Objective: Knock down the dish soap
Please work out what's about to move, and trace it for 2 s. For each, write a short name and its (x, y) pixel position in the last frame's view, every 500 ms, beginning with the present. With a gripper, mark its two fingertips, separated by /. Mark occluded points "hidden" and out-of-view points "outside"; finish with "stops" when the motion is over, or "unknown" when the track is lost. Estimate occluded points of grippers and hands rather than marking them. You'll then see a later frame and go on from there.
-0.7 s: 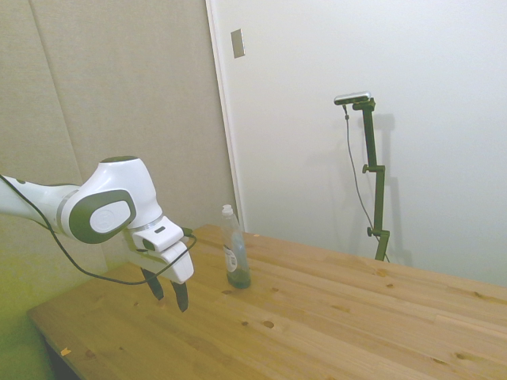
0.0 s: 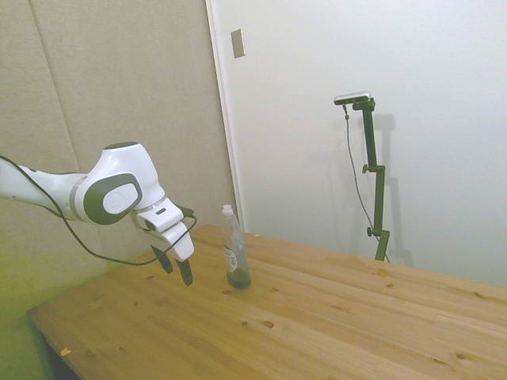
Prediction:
gripper: (188, 279)/(172, 267) (203, 262)/(188, 252) (215, 256)/(204, 249) (219, 253)/(216, 251) (229, 243)/(229, 243)

